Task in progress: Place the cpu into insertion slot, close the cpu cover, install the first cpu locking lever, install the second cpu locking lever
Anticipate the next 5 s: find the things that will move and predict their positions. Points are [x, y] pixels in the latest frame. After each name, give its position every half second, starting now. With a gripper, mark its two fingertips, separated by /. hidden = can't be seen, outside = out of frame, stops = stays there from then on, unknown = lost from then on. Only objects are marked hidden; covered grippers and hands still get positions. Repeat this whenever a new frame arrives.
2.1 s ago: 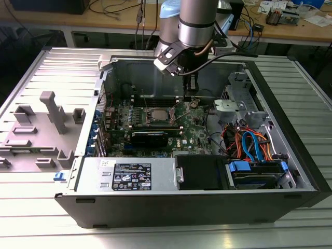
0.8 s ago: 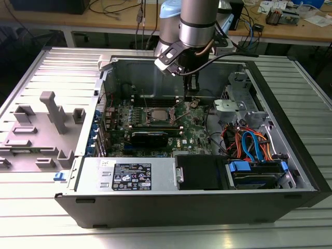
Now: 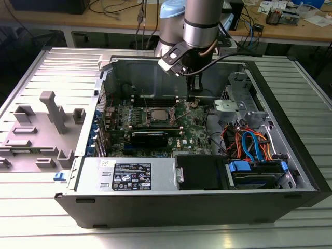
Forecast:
gripper: [191, 101]/[191, 101] [195, 105]/[195, 105] [195, 107]/[195, 107] [194, 107]/[194, 107] [194, 107]/[194, 107] [194, 107]/[194, 107] [194, 108]/[194, 108] [194, 109]/[194, 108] [192, 108]/[192, 108] [190, 108]/[190, 108] [188, 108]/[188, 108]

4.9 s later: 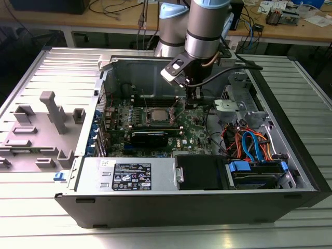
metal cpu socket cover: [177, 108] [176, 107] [175, 107] [174, 107] [173, 107] [171, 106] [163, 112] [159, 115] stops
wire cpu locking lever: [179, 115] [178, 115] [177, 114] [176, 114] [175, 113] [174, 113] [172, 113] [172, 113] [172, 113] [170, 113] [168, 113]
gripper: [189, 108]/[189, 108] [186, 108]/[186, 108] [184, 108]/[184, 108] [182, 108]/[182, 108] [180, 108]/[180, 108] [178, 108]/[178, 108] [176, 108]/[176, 108] [175, 108]/[175, 108] [174, 108]/[174, 108] [172, 108]/[172, 108] [169, 108]/[169, 108]

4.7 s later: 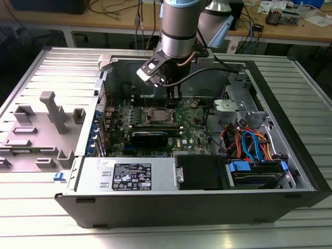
wire cpu locking lever: [169, 113] [168, 113] [167, 113] [165, 114] [164, 114] [163, 114] [162, 116] [161, 117] [160, 119] stops
gripper: [171, 108]/[171, 108] [168, 108]/[168, 108] [165, 108]/[165, 108] [163, 108]/[163, 108] [160, 108]/[160, 108] [158, 108]/[158, 108] [155, 109]/[155, 109] [153, 111]/[153, 111] [152, 113]/[152, 113] [152, 115]/[152, 115] [152, 116]/[152, 116]

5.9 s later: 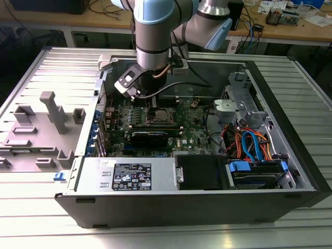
gripper: [152, 116]/[152, 115] [155, 115]/[155, 115] [161, 115]/[161, 115] [161, 115]/[161, 115] [162, 115]/[162, 115] [162, 115]/[162, 115] [162, 115]/[162, 115] [162, 115]/[162, 115] [162, 110]/[162, 110] [163, 107]/[163, 107] [163, 104]/[163, 104]

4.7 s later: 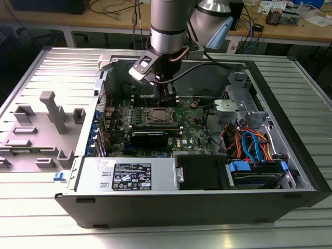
gripper: [163, 105]/[163, 105] [163, 104]/[163, 104] [163, 104]/[163, 104] [162, 104]/[162, 104] [161, 104]/[161, 104] [156, 104]/[156, 104] [155, 101]/[155, 101] [154, 100]/[154, 100] [154, 100]/[154, 100] [154, 100]/[154, 100] [149, 100]/[149, 100]

